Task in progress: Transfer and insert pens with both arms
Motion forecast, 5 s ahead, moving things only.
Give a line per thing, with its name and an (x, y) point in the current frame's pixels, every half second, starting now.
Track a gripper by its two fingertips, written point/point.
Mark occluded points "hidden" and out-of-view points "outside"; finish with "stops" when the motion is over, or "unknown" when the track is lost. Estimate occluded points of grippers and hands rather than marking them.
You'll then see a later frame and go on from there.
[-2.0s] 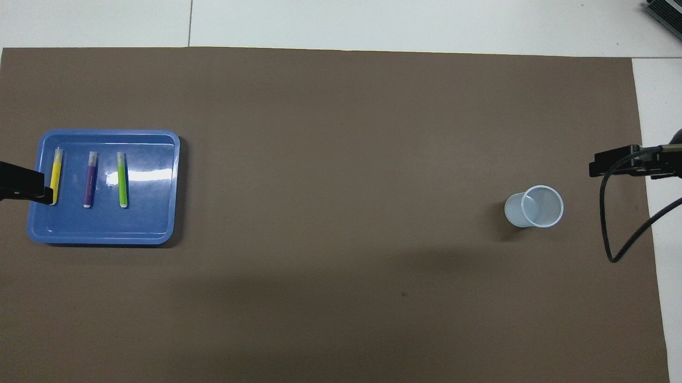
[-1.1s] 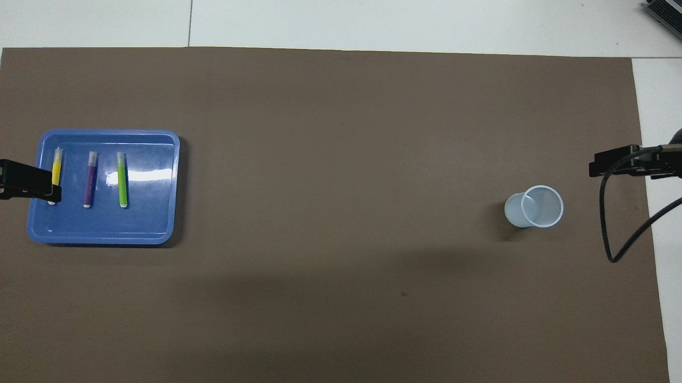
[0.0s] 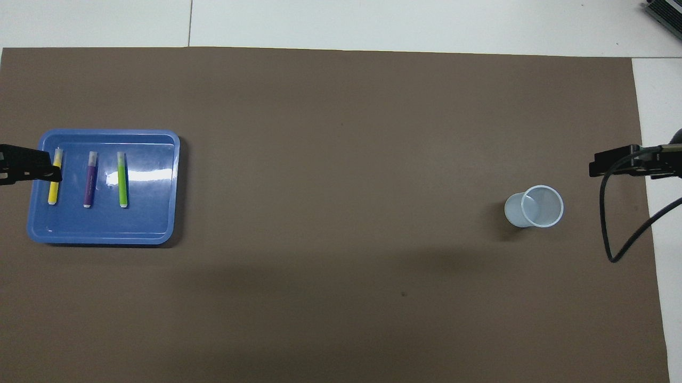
green pen: (123, 179) (123, 179) (123, 179) (123, 179) (123, 179) (123, 179) (124, 179) (127, 179) (126, 178) (119, 172) (132, 169)
robot's left gripper: (53, 174)/outside (77, 168)/(24, 184) (105, 160)/(60, 167) (130, 170)/(91, 176) (135, 174)/(97, 179) (140, 170)/(103, 176) (142, 172)/(108, 177) (135, 173)/(118, 175) (130, 177)/(123, 178) (124, 167)/(118, 169) (129, 164)/(123, 169)
robot's right gripper: (652, 172)/(594, 170) (654, 172)/(596, 169) (650, 172)/(592, 170) (622, 177)/(569, 175) (600, 187)/(551, 184) (558, 191)/(513, 191) (524, 200)/(482, 199) (479, 207)/(442, 204) (437, 207)/(405, 199) (412, 205)/(382, 192) (381, 199)/(353, 184)

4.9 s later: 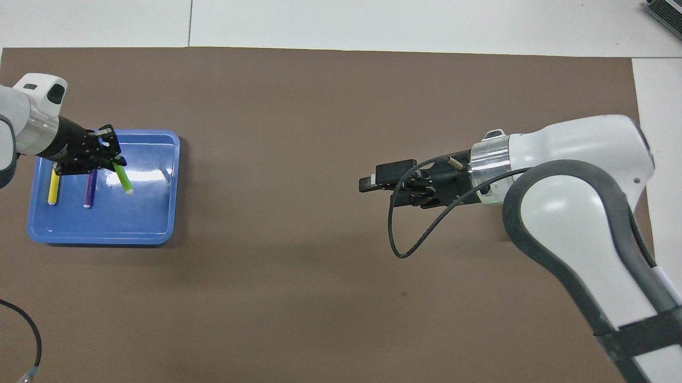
green pen: (118, 167) (168, 172) (220, 177) (259, 183) (290, 194) (301, 199) (304, 196) stops
robot's left gripper: (121, 161)/(115, 166) (171, 165)/(166, 170) (220, 171)/(216, 179) (262, 179)/(260, 187) (288, 191)/(286, 199) (298, 197)/(296, 205) (303, 191)/(301, 200) (301, 187)/(300, 195) (301, 188)/(300, 197) (301, 188)/(300, 197) (308, 183)/(303, 215)
robot's right gripper: (390, 201)/(362, 187) (369, 202)/(340, 187) (355, 208)/(324, 195) (337, 209)/(304, 198) (328, 206)/(298, 197) (329, 200)/(301, 191) (324, 197)/(306, 190) (314, 199)/(307, 196) stops

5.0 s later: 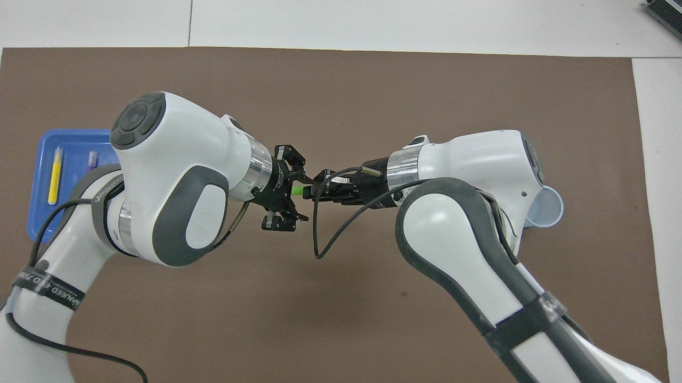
green pen: (303, 191) (303, 191) (330, 188) (396, 189) (450, 193) (501, 197) (535, 200) (546, 207) (551, 212) stops
robot's left gripper: (308, 183)/(303, 215) (273, 157)/(269, 204) (227, 134)/(227, 183) (181, 111)/(189, 160) (144, 105)/(149, 155) (117, 114)/(105, 161) (92, 138)/(56, 168) (98, 148)/(57, 164) (104, 156)/(63, 164) (105, 168)/(66, 172) (106, 166)/(68, 171)
robot's right gripper: (313, 196)/(306, 194) (313, 196)/(306, 194) (338, 193)/(331, 192) (407, 190)/(399, 191) (470, 194)/(460, 197) (525, 193)/(514, 196) (559, 193)/(548, 196) (561, 206)/(551, 209) (570, 210)/(559, 213) (567, 214)/(557, 216) (560, 213)/(550, 215)

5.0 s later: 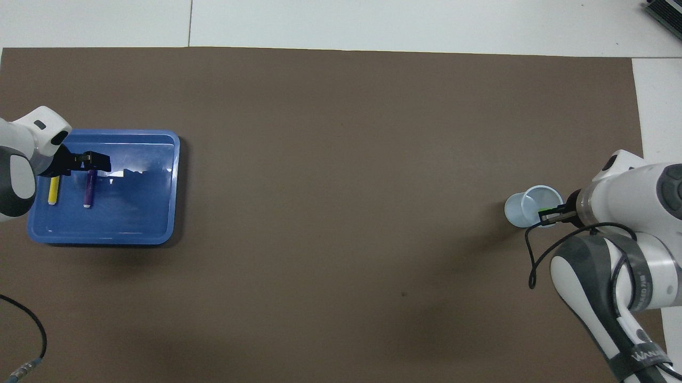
purple pen: (90, 179) (90, 179) (90, 179) (97, 178) (99, 181) (93, 172) (110, 163) (134, 155) (155, 151) (228, 171) (259, 206)
robot's left gripper: (106, 166)/(68, 171) (109, 167)/(74, 171) (109, 171)/(81, 174) (103, 171)/(95, 172) (102, 175)/(95, 176) (93, 160)/(87, 164) (115, 153)/(110, 159) (132, 150)/(129, 157) (155, 145)/(153, 153) (230, 165)/(230, 174) (249, 202)/(249, 212)
robot's right gripper: (560, 213)/(550, 215) (555, 213)/(545, 215) (568, 210)/(537, 216) (587, 208)/(543, 217) (591, 208)/(545, 215) (588, 207)/(541, 212) (551, 206)/(511, 206) (507, 204)/(473, 197) (449, 210)/(414, 201) (396, 216)/(360, 206) (374, 219)/(339, 208)

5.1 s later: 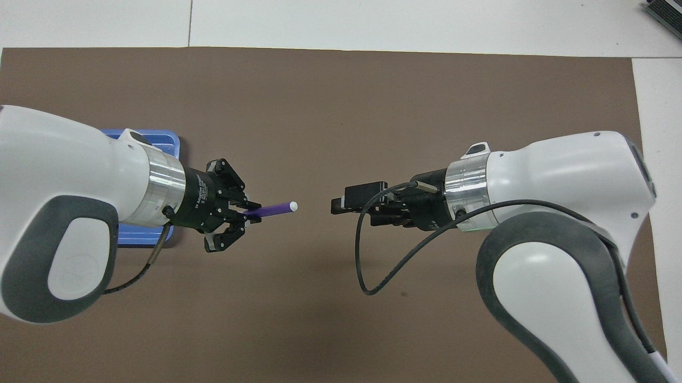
purple pen: (262, 212) (290, 221) (311, 224) (314, 224) (314, 224) (319, 223) (340, 216) (396, 204) (462, 195) (509, 191) (541, 193)
robot's left gripper: (257, 208)/(257, 218) (284, 216)/(284, 226) (304, 218)/(304, 228) (308, 219)/(308, 229) (308, 219)/(309, 229) (313, 216)/(314, 241) (266, 181)/(268, 235) (211, 167)/(204, 220) (154, 164)/(139, 214) (108, 164)/(87, 212) (105, 164)/(83, 211)
robot's right gripper: (369, 219)/(333, 208) (351, 223)/(316, 214) (344, 226)/(312, 218) (333, 225)/(320, 221) (331, 224)/(323, 222) (330, 224)/(322, 222) (350, 217)/(342, 215) (406, 201)/(397, 201) (474, 191)/(464, 191) (529, 184)/(519, 185) (558, 185)/(548, 187)

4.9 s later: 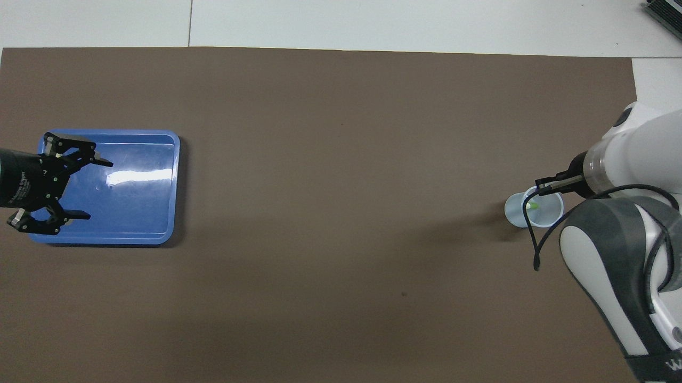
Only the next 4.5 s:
purple pen: (540, 191) (544, 200) (540, 204) (537, 205) stops
robot's left gripper: (105, 164)/(84, 212) (98, 169)/(66, 209) (80, 173)/(37, 198) (72, 181)/(27, 191) (85, 180)/(42, 181) (80, 182)/(39, 181) (82, 182)/(42, 181) (82, 183)/(43, 182) (85, 184)/(46, 184) (87, 184)/(49, 184)
robot's right gripper: (557, 185)/(547, 187) (559, 196)/(550, 198) (553, 199)/(544, 201) (550, 204)/(542, 206) (558, 204)/(535, 208) (577, 199)/(535, 207) (587, 202)/(542, 211) (588, 206)/(542, 214) (573, 205)/(529, 211) (545, 199)/(505, 203)

